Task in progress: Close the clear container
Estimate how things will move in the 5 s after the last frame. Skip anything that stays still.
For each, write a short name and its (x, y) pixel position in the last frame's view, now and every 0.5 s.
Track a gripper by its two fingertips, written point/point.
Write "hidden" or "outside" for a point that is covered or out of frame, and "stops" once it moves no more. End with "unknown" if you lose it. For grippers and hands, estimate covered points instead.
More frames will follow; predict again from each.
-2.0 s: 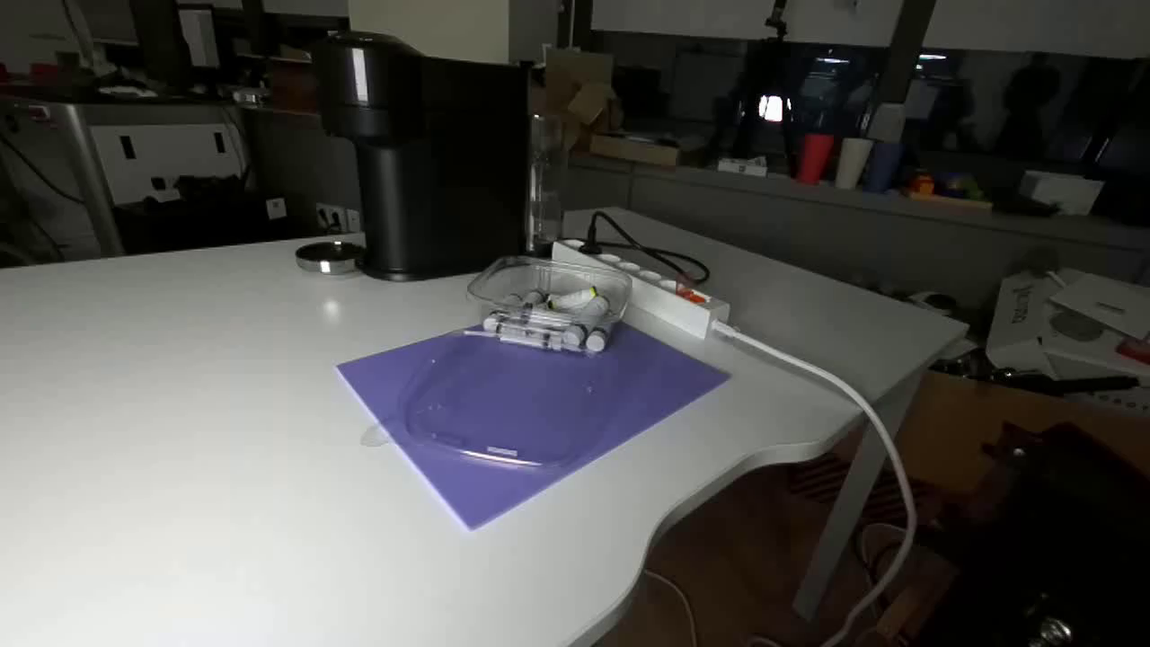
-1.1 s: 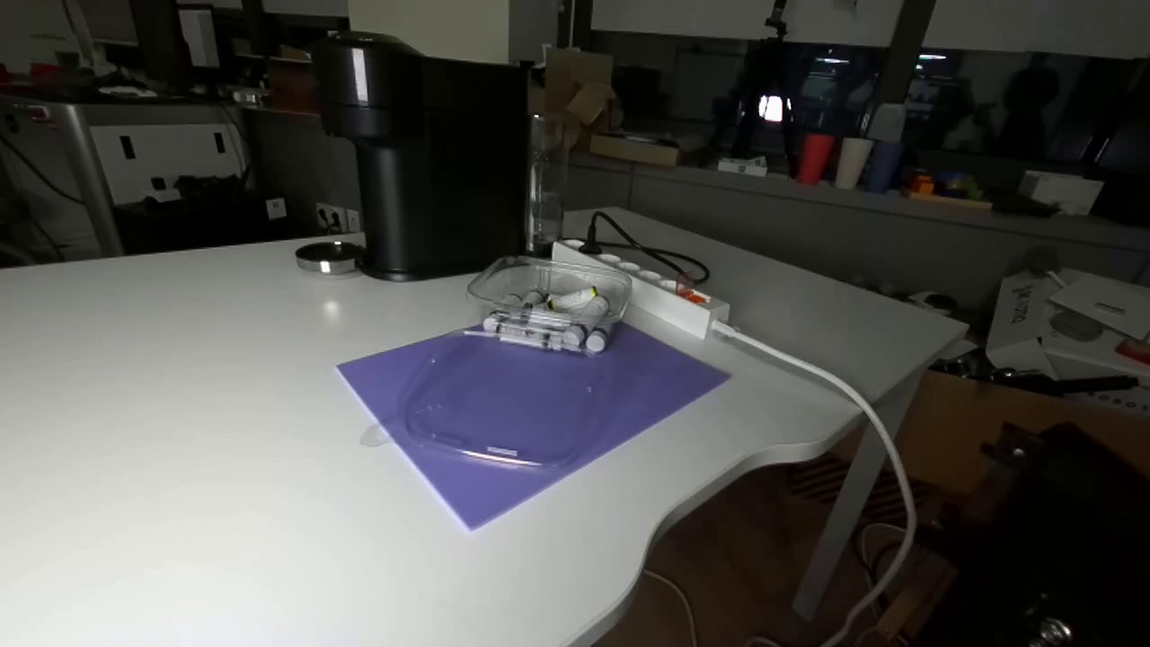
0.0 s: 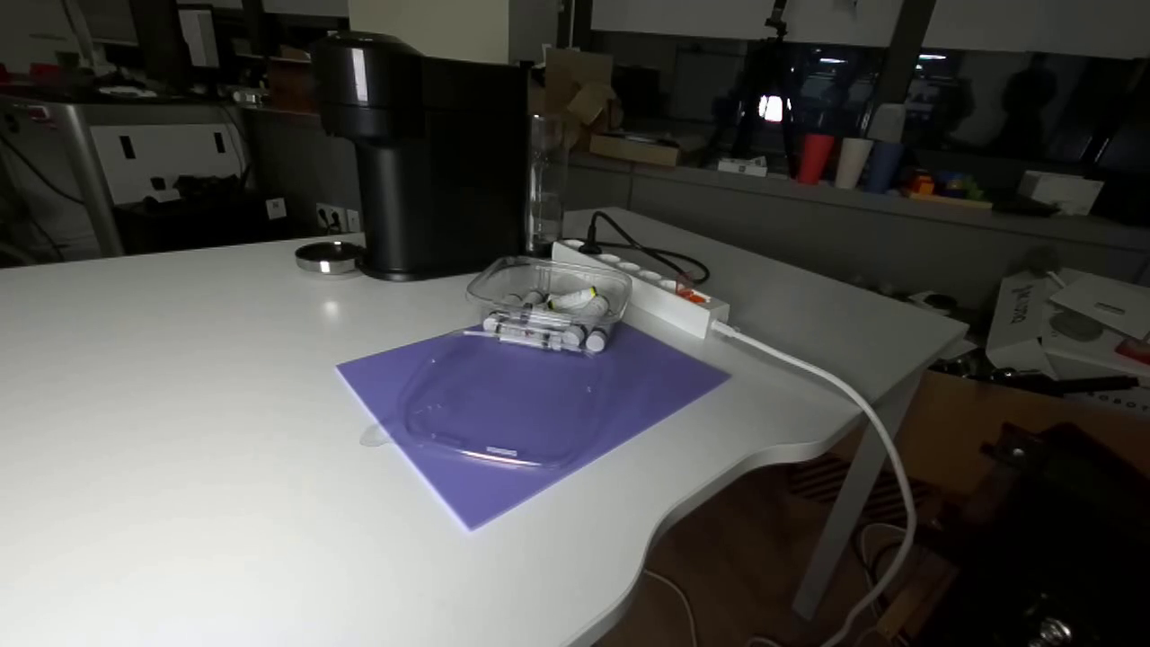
gripper: outside (633, 70)/(529, 81) (633, 76)/(526, 85) (621, 127)/(514, 139) (565, 203)/(463, 225) (560, 213)/(463, 235) (546, 247)/(454, 274) (514, 264)/(431, 295) (486, 284)/(407, 315) (478, 307)/(400, 342) (473, 320)/(395, 360)

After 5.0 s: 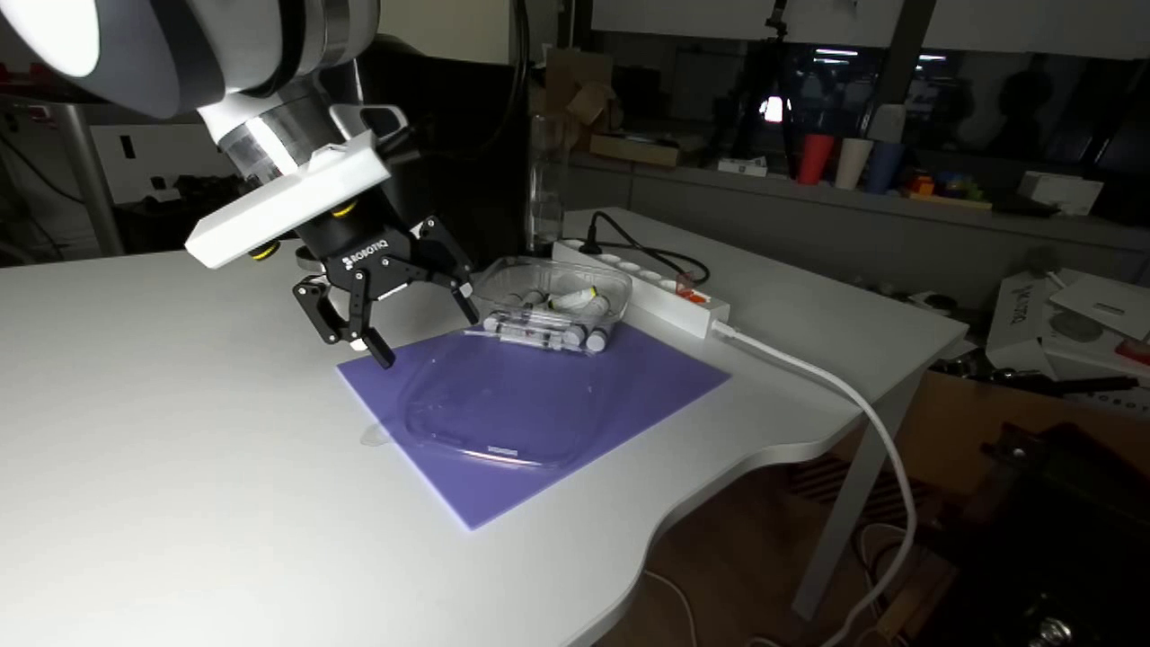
clear plastic lid: (503, 403) (503, 403) (503, 403) (508, 403) (529, 388) (552, 369) (562, 353) (567, 338) (574, 320) (591, 296) (610, 268)
gripper: (473, 320)/(395, 360) (484, 327)/(406, 368) (498, 336)/(423, 376) (494, 337)/(417, 378) (518, 316)/(436, 365) (555, 308)/(470, 365) (572, 311)/(489, 371) (563, 301)/(485, 356) (566, 280)/(486, 331) (593, 263)/(515, 311) (607, 240)/(539, 281)

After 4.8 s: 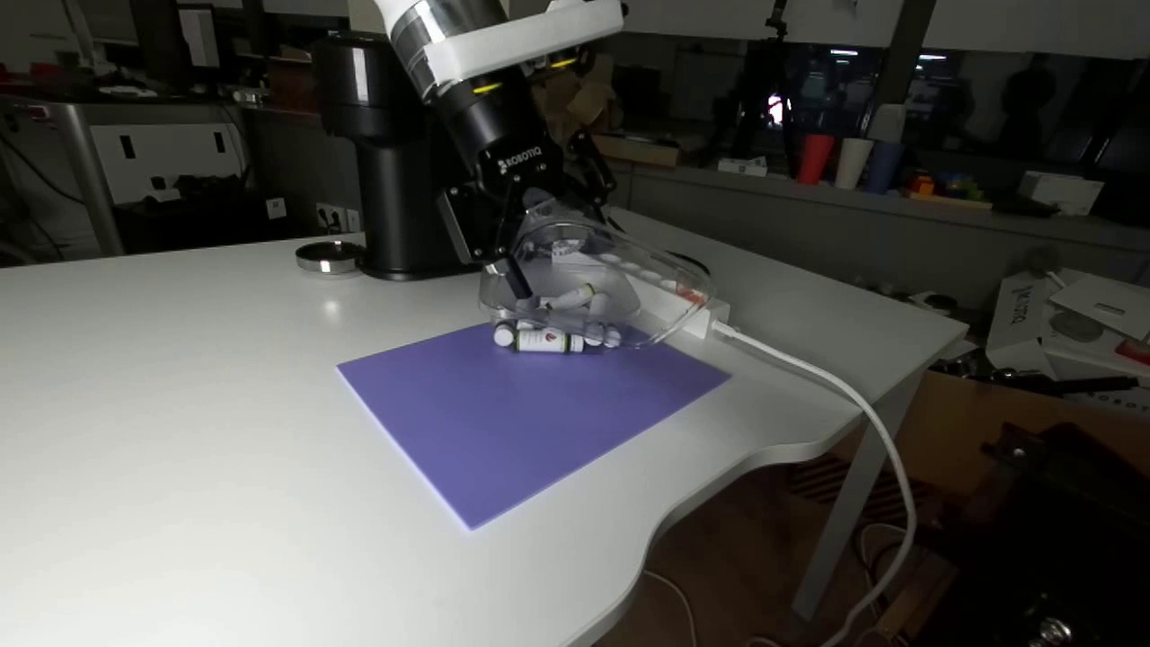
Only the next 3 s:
clear plastic lid: (606, 277) (616, 257) (607, 252) (606, 246) (600, 251) (592, 260) (583, 270)
clear container with markers: (559, 307) (561, 307) (568, 302) (575, 298) (579, 296) stops
gripper: (604, 249)/(530, 293) (607, 232)/(546, 269) (606, 211)/(552, 245) (607, 208)/(561, 238) (607, 205)/(579, 232) (580, 184)/(553, 214) (593, 179)/(564, 211)

